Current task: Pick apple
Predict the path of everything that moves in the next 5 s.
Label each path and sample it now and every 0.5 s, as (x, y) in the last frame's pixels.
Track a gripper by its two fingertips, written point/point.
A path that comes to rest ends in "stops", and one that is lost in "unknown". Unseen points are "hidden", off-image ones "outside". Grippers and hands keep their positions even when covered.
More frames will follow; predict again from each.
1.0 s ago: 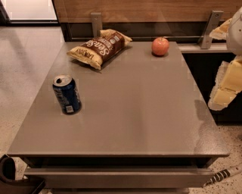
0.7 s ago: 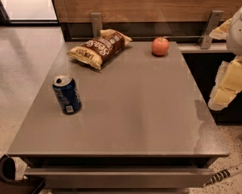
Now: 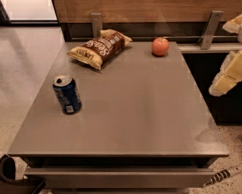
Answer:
robot gripper: (213, 92)/(224, 27) (201, 65)/(230, 10) (197, 58)/(230, 15) (198, 57)/(232, 23) (200, 58)/(236, 26) (187, 55)/(219, 29) (173, 51)/(202, 33) (163, 49)/(189, 35) (160, 52)/(184, 37) (154, 54)/(175, 38) (150, 53)/(157, 43)

